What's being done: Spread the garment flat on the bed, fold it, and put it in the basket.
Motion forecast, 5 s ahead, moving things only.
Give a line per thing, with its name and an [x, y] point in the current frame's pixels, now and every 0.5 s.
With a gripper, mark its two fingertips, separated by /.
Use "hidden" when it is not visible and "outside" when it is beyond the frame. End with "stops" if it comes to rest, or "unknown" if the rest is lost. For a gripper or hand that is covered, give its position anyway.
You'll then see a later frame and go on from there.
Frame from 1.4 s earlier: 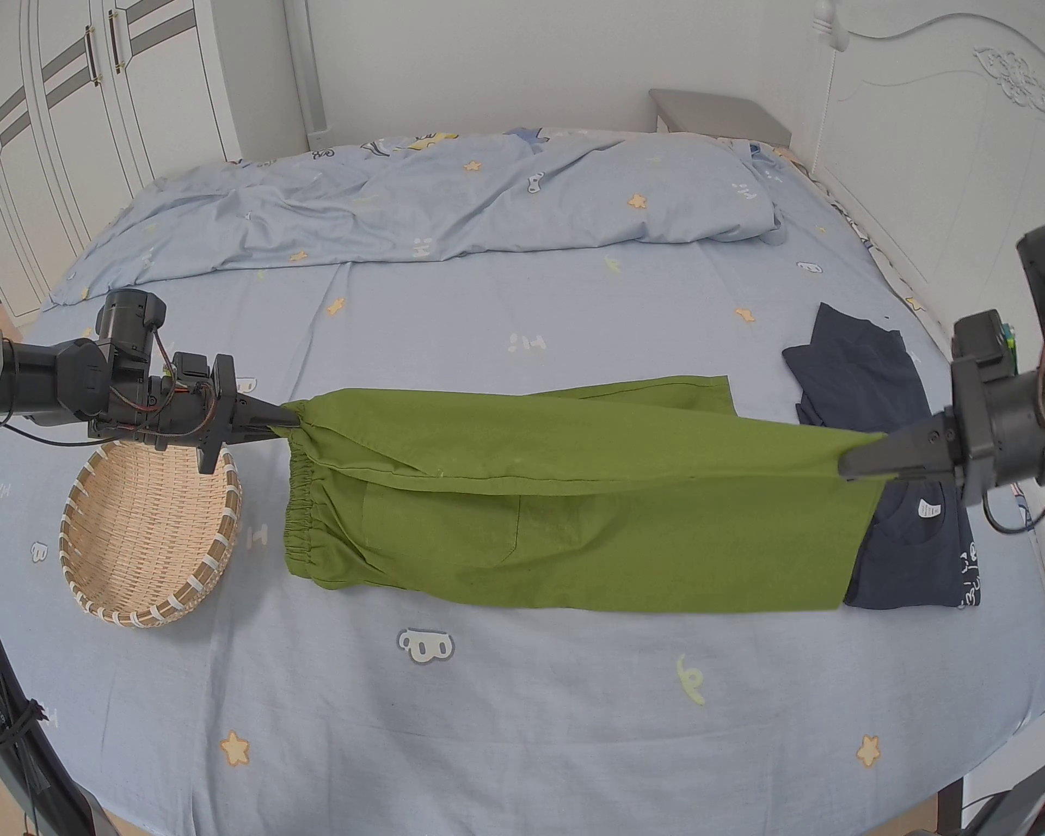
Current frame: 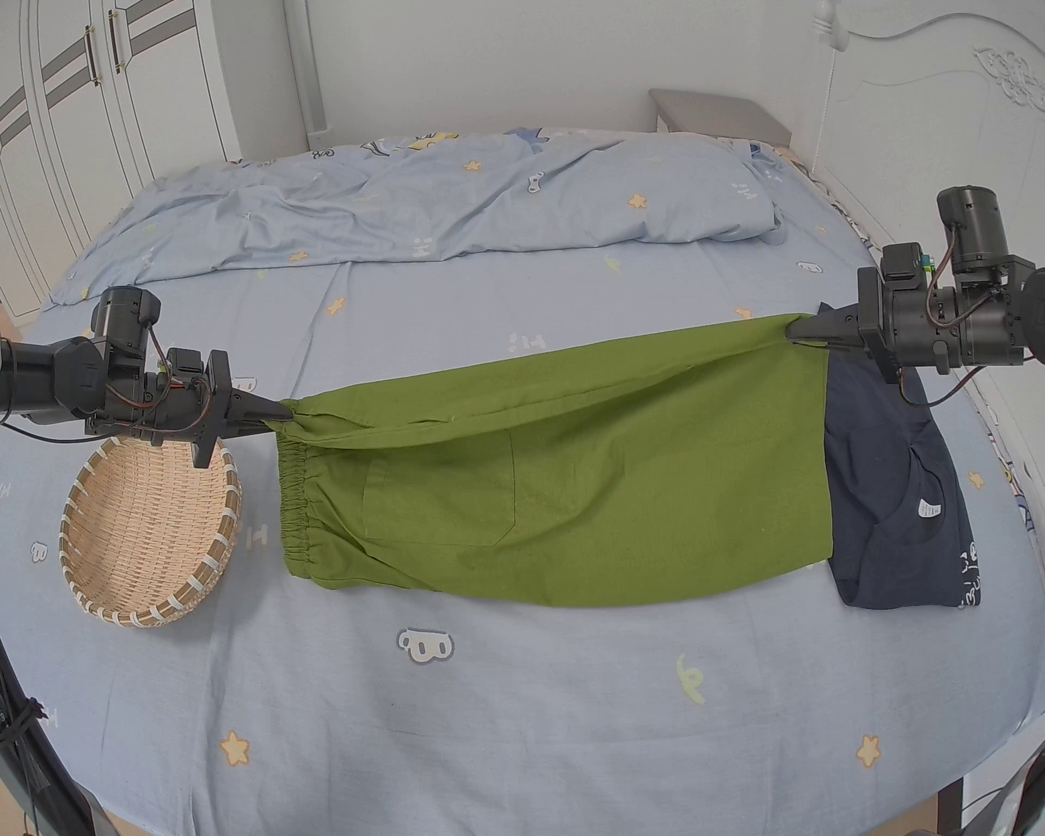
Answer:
green shorts: [572, 474] [561, 476] [550, 479] [545, 482] [545, 485] [545, 488] [545, 488] [545, 479] stops
robot's left gripper: [280, 417]/[283, 410] [274, 408]/[277, 402] [283, 414]/[286, 408] [288, 416]/[291, 410] [294, 423]/[299, 412] [285, 440]/[315, 381] [330, 433]/[364, 376] [351, 371]/[380, 310] [340, 382]/[369, 317] [310, 447]/[342, 389] [286, 532]/[321, 492]
robot's right gripper: [785, 333]/[789, 337] [769, 330]/[773, 334] [759, 359]/[763, 362] [746, 374]/[750, 377] [736, 382]/[754, 396] [719, 392]/[761, 424] [742, 425]/[783, 455] [757, 424]/[795, 453] [760, 420]/[798, 449] [764, 417]/[800, 446] [765, 435]/[800, 460]

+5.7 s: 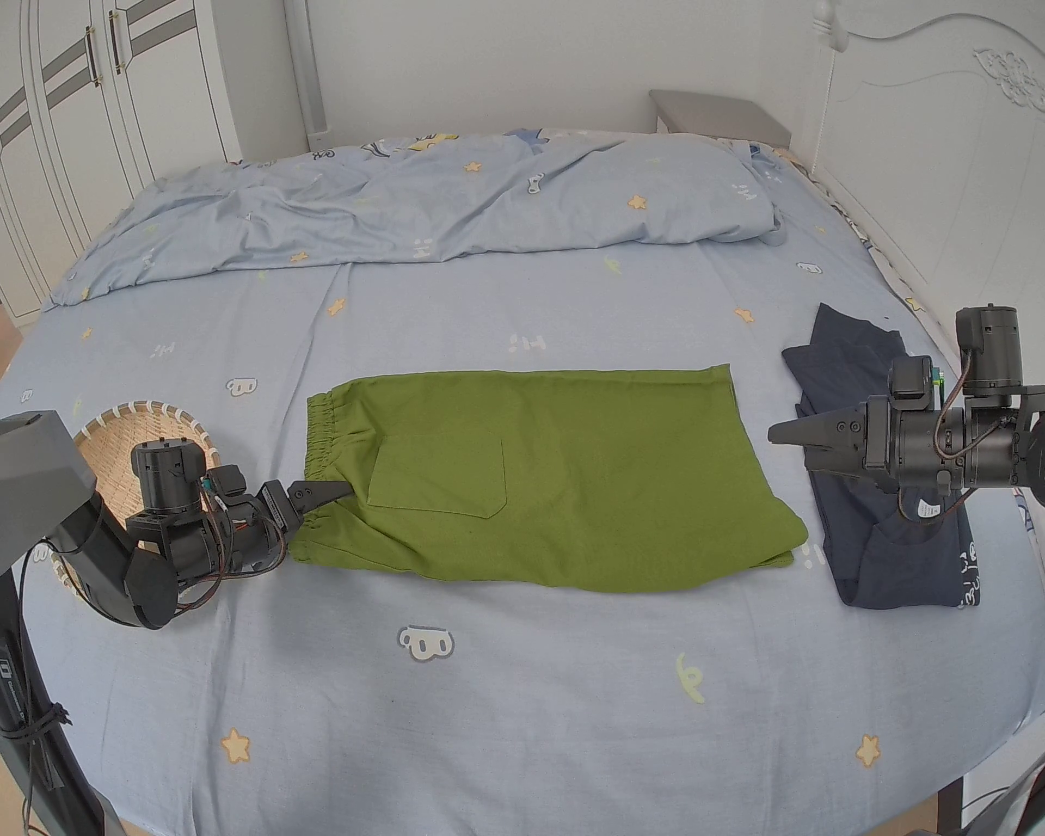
green shorts: [545, 477] [545, 477] [544, 477] [539, 475] [534, 474] [529, 473] [526, 472] [526, 472] [529, 478] [532, 548] [536, 617]
robot's left gripper: [308, 526]/[344, 487] [320, 516]/[344, 468] [334, 495]/[340, 482] [324, 483]/[328, 475] [312, 461]/[316, 452] [312, 460]/[316, 451] [313, 460]/[317, 451] [313, 461]/[317, 453] [314, 468]/[318, 459] [302, 511]/[306, 502] [289, 608]/[294, 602]
robot's right gripper: [767, 435]/[802, 460] [767, 435]/[802, 460] [766, 437]/[802, 462] [764, 463]/[802, 484] [753, 523]/[792, 539] [736, 529]/[768, 553] [731, 511]/[757, 544] [760, 521]/[761, 524] [765, 524]/[766, 527] [784, 548]/[785, 551] [810, 662]/[811, 664]

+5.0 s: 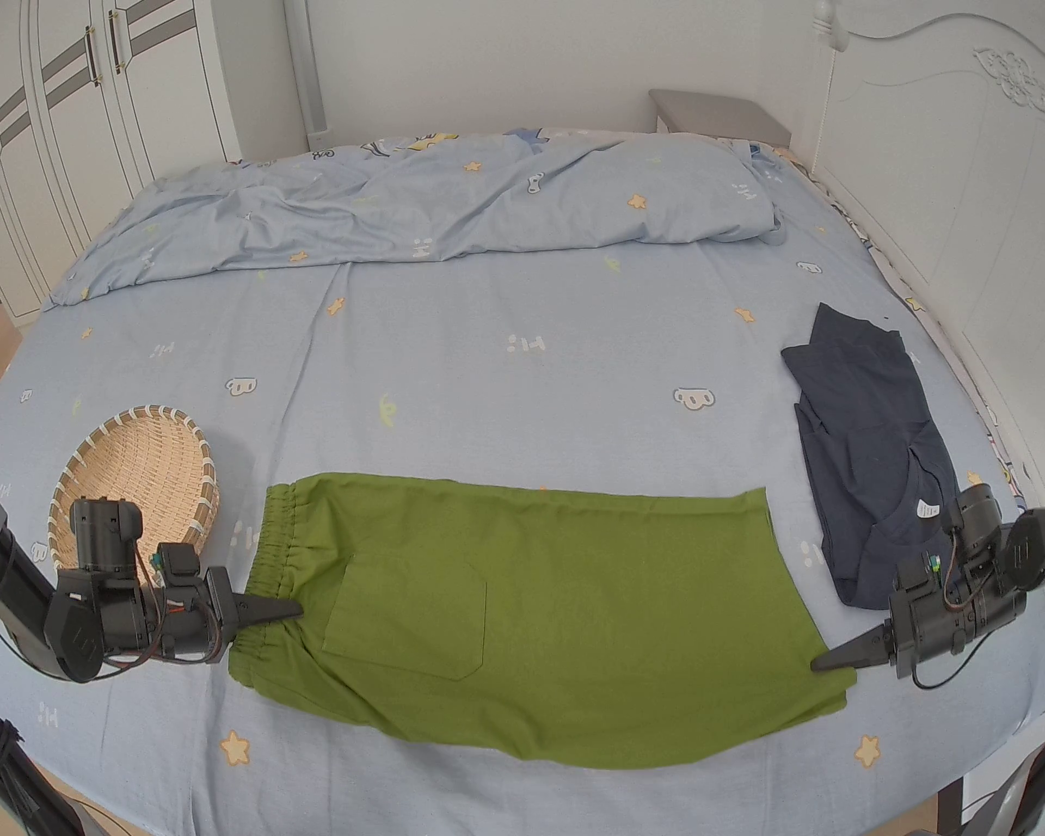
green shorts: [536, 617] [525, 655] [489, 655] [445, 648] [441, 635] [473, 617] [538, 643] [572, 660] [585, 672] stops
robot's left gripper: [289, 608]/[294, 602] [272, 656]/[277, 651] [241, 627]/[245, 622] [194, 606]/[200, 601] [204, 544]/[213, 543] [323, 536]/[337, 544] [513, 551]/[534, 557] [613, 598]/[645, 601] [635, 590]/[764, 577] [438, 582]/[510, 551] [421, 638]/[483, 631]
robot's right gripper: [810, 662]/[811, 664] [804, 705]/[805, 706] [800, 679]/[817, 688] [813, 572]/[845, 579] [808, 545]/[843, 547] [810, 547]/[845, 548] [808, 550]/[846, 550] [807, 551]/[846, 551] [806, 553]/[844, 553] [729, 643]/[771, 620] [658, 760]/[702, 725]

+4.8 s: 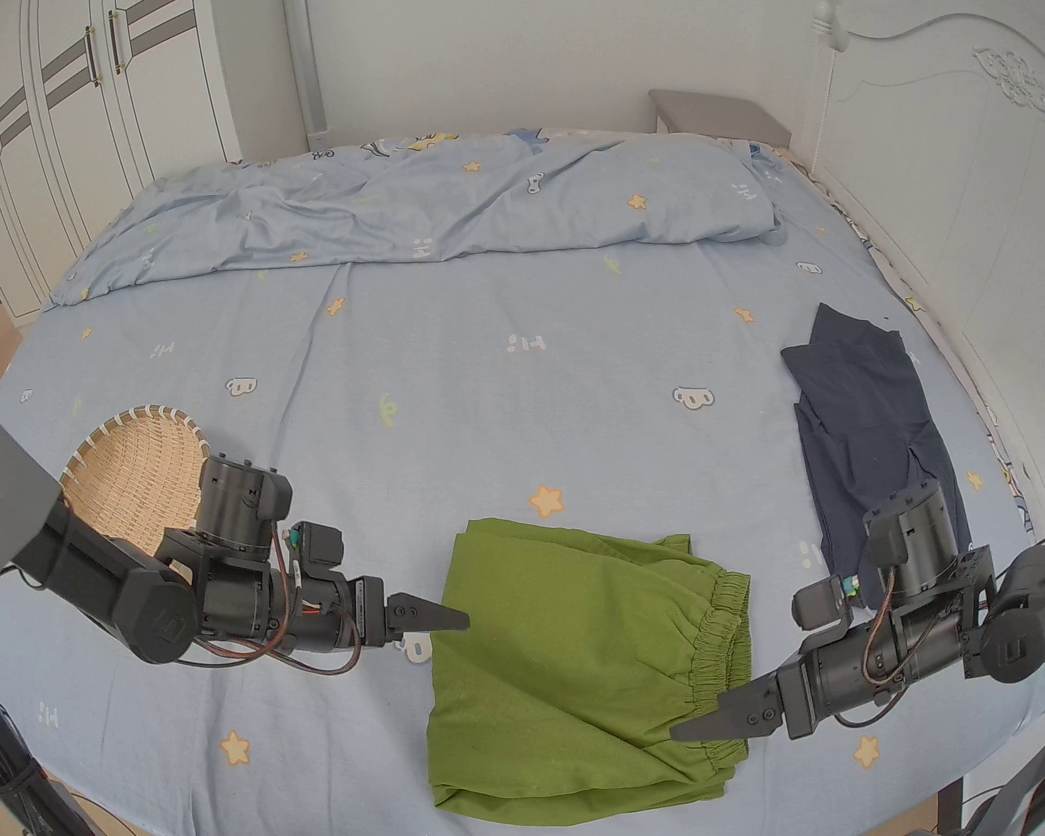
green shorts: [588, 674] [589, 674] [589, 674] [549, 665] [466, 611] [412, 574] [382, 555] [376, 532] [367, 458] [305, 445] [277, 486]
round wicker basket: [134, 506] [134, 506] [134, 506] [134, 506] [133, 506] [154, 509] [191, 514] [257, 521] [280, 530] [282, 533] [283, 540]
robot's left gripper: [398, 624]/[460, 614] [457, 640]/[518, 630] [498, 664]/[557, 654] [496, 658]/[502, 657] [393, 538]/[400, 535] [363, 516]/[369, 513] [360, 507]/[367, 505] [362, 501]/[369, 499] [346, 407]/[352, 404] [242, 330]/[247, 325] [231, 490]/[237, 485]
robot's right gripper: [669, 730]/[714, 696] [655, 776]/[701, 743] [655, 778]/[702, 748] [699, 695]/[739, 671] [780, 549]/[810, 551] [785, 546]/[814, 548] [786, 546]/[815, 549] [787, 551]/[816, 553] [793, 542]/[823, 546] [808, 530]/[834, 534] [811, 533]/[836, 536]

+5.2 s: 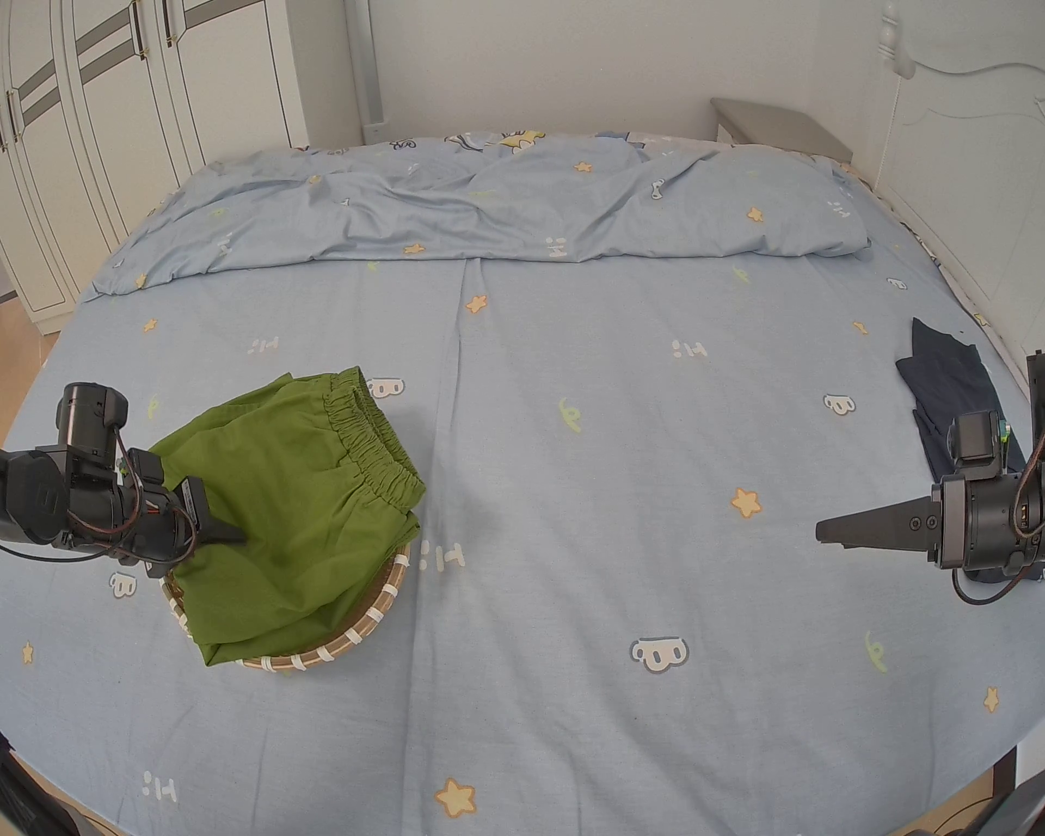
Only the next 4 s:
robot's left gripper: [233, 535]/[238, 530] [220, 571]/[263, 541] [188, 548]/[243, 506] [69, 553]/[125, 526] [36, 719]/[84, 727] [32, 685]/[105, 725] [30, 697]/[86, 713] [52, 702]/[127, 748] [52, 702]/[128, 748]
robot's right gripper: [815, 532]/[839, 534] [819, 529]/[842, 532] [834, 533]/[856, 534] [906, 630]/[919, 595] [959, 750]/[976, 674] [960, 743]/[1004, 679] [968, 706]/[1028, 662] [982, 692]/[1039, 661] [984, 698]/[1040, 659]

